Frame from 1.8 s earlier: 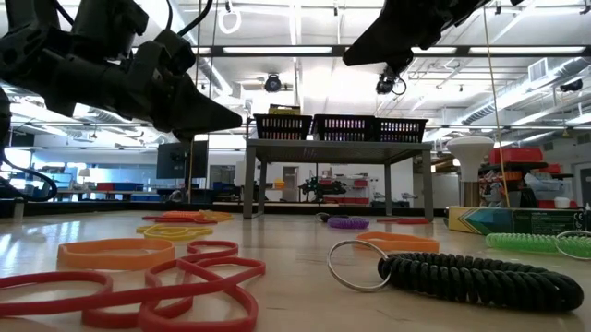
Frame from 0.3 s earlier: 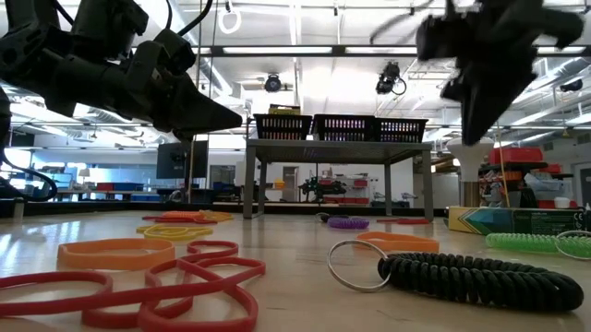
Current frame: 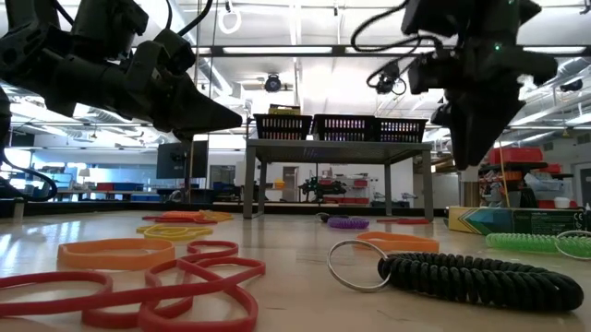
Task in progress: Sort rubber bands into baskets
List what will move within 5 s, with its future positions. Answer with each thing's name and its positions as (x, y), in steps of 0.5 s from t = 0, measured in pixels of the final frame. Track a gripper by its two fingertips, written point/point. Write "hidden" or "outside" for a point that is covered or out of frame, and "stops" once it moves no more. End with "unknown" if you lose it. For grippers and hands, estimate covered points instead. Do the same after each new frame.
yellow crayon box: (517, 221) (517, 221) (520, 221) (521, 222) (497, 216) (457, 205) (395, 148) (367, 110) (332, 121) (316, 117) (307, 145)
robot's right gripper: (474, 165)/(463, 169) (482, 200)/(471, 203) (486, 203)/(479, 209) (488, 210)/(474, 216) (485, 211)/(483, 213) (439, 178)/(439, 178) (401, 118)/(401, 118) (382, 79)/(382, 79) (347, 92)/(347, 92) (331, 85)/(331, 85) (314, 110)/(314, 110)

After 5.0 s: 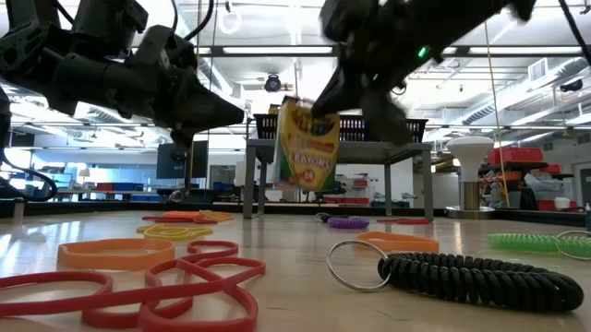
yellow crayon box: (307, 145) (289, 152) (278, 169) (268, 179) (264, 152) (260, 90) (275, 55) (282, 42) (275, 73) (268, 104) (258, 102)
robot's left gripper: (243, 118)/(243, 115) (228, 186)/(236, 179) (255, 160)/(265, 152) (252, 150)/(255, 147) (250, 146)/(251, 143) (242, 70)/(239, 63) (255, 39)/(252, 31) (260, 33)/(258, 19) (230, 80)/(224, 55) (226, 71)/(220, 48) (230, 85)/(220, 73)
robot's right gripper: (314, 110)/(314, 110) (297, 132)/(297, 132) (287, 124)/(287, 123) (283, 106)/(290, 97) (328, 121)/(337, 124) (300, 86)/(306, 107) (295, 56)/(298, 89) (294, 63)/(295, 75) (303, 105)/(304, 112) (295, 117)/(297, 121) (287, 99)/(289, 105)

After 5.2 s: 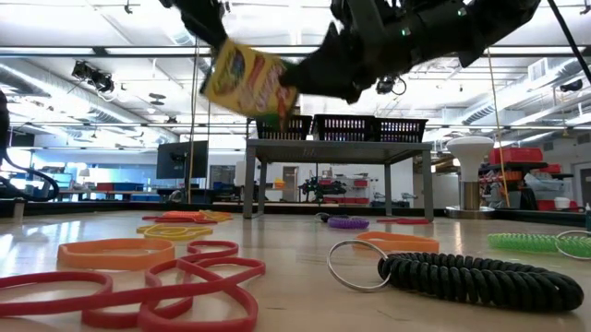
yellow crayon box: (251, 81) (243, 37) (239, 25) (235, 18) (239, 31) (262, 77) (278, 107) (283, 112) (286, 116) stops
robot's left gripper: (234, 56)/(224, 36) (240, 39)/(231, 11) (245, 2)/outside outside (252, 29)/(251, 25) (283, 89)/(283, 89) (282, 103)/(282, 103) (285, 102)/(284, 102) (287, 101)/(286, 104) (268, 58)/(269, 58) (253, 79)/(253, 79)
robot's right gripper: (281, 81)/(284, 88) (271, 25)/(274, 37) (271, 18)/(274, 30) (274, 45)/(283, 60) (288, 86)/(290, 88) (289, 82)/(289, 82) (289, 80)/(289, 80) stops

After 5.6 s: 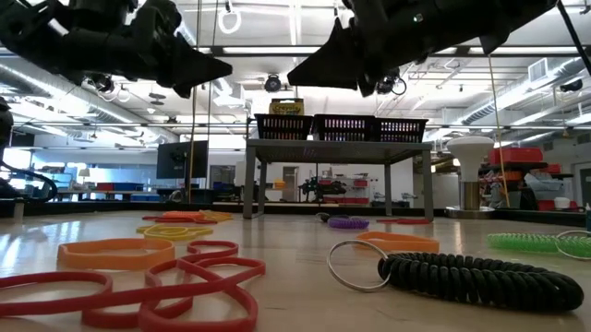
orange rubber band: (397, 243) (397, 243) (397, 243) (397, 243) (371, 166) (344, 91) (339, 107) (339, 127) hidden hidden hidden
robot's right gripper: (289, 80)/(290, 81) (362, 114)/(363, 116) (392, 183)/(393, 185) (388, 233)/(384, 233) (365, 194)/(365, 194) (340, 78)/(340, 78) (340, 107)/(340, 107) (333, 111)/(341, 111) (320, 87)/(320, 88) (339, 98)/(339, 99) (344, 104)/(344, 105)

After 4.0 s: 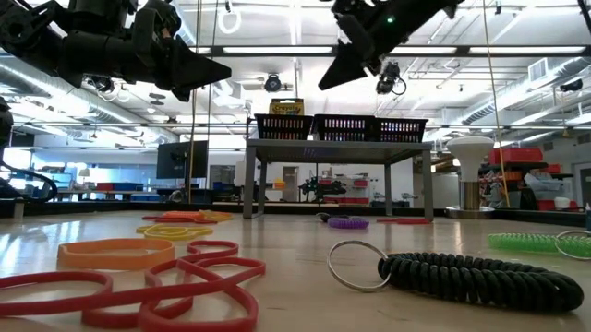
black coil keychain: (464, 279) (464, 279) (464, 279) (464, 279) (464, 279) (464, 279) (464, 279) (464, 279) (461, 274) (442, 237) (429, 197)
robot's right gripper: (320, 87)/(320, 88) (339, 98)/(339, 99) (344, 104)/(344, 105) (410, 123)/(410, 124) (522, 132)/(509, 140) (526, 231)/(512, 226) (507, 226)/(491, 222) (474, 196)/(445, 206) (457, 264)/(436, 260) (433, 249)/(432, 248) (410, 188)/(410, 188)

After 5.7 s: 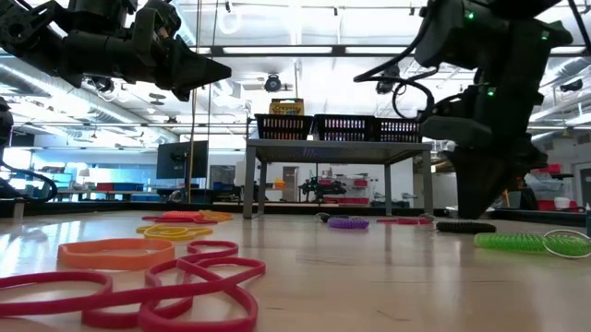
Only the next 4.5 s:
black coil keychain: (462, 227) (462, 227) (462, 227) (463, 228) (442, 192) (388, 102) (378, 94) (396, 124) hidden hidden
robot's right gripper: (464, 217)/(471, 218) (450, 179)/(460, 183) (462, 175)/(461, 175) (488, 234)/(473, 226) (474, 233)/(472, 232) (390, 94)/(390, 94) (376, 75)/(377, 75) (398, 120)/(399, 120) (395, 111)/(403, 111) (393, 78)/(393, 78)

